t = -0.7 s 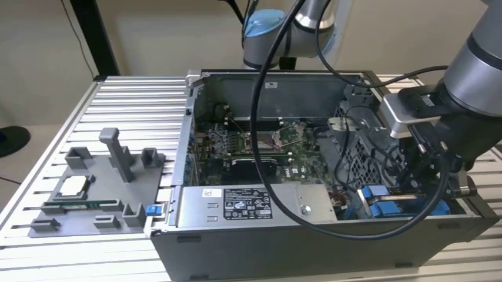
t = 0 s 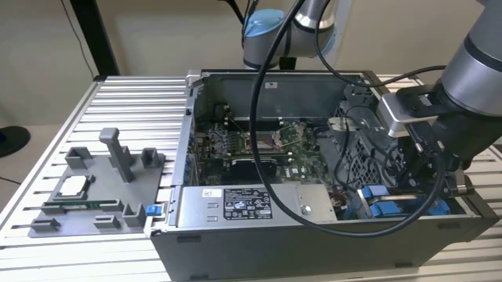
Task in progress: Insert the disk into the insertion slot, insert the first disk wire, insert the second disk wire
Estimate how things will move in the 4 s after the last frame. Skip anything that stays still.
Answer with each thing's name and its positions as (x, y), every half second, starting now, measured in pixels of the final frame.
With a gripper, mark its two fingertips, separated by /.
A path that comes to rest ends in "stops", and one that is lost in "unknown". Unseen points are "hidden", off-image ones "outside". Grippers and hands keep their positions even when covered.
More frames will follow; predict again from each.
gripper: (402, 182)/(402, 182) (401, 183)/(401, 183) (400, 183)/(400, 183) (399, 185)/(399, 185) (392, 160)/(414, 206) (396, 149)/(422, 200) (403, 138)/(431, 190) (409, 129)/(439, 181) (409, 129)/(440, 181)

